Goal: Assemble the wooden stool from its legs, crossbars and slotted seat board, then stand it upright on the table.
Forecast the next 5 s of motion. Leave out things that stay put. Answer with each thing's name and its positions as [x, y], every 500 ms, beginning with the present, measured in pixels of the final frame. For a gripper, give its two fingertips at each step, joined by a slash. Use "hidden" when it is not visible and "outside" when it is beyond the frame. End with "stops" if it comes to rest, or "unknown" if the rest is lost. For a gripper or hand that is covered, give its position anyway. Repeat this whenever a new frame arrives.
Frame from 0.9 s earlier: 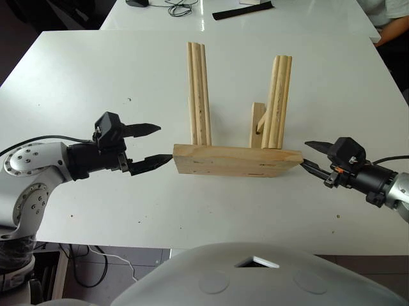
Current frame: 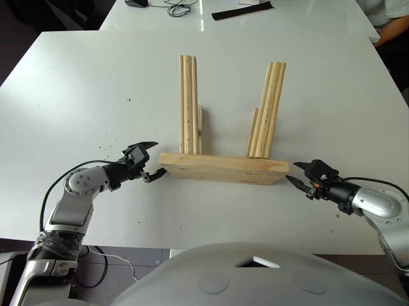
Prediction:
wooden stool: [227, 135] [231, 138] [229, 118] [213, 103] [212, 114] [210, 113] [210, 113] [212, 113] [213, 113] [219, 112] [223, 111]
left gripper: [158, 143]/[167, 169] [167, 148]/[174, 177] [167, 134]/[176, 169] [171, 129]/[185, 160] [151, 139]/[163, 160] [128, 122]/[142, 135] [145, 104]/[156, 108] [156, 97]/[166, 100] [160, 90]/[170, 92] [165, 89]/[175, 92] [168, 89]/[178, 91]
right gripper: [293, 163]/[285, 175] [286, 172]/[277, 184] [298, 150]/[290, 168] [305, 121]/[297, 144] [315, 124]/[302, 140] [323, 127]/[311, 134] [301, 107]/[298, 115] [286, 100]/[283, 108] [286, 96]/[283, 105] [280, 83]/[277, 92] [276, 75]/[273, 84]

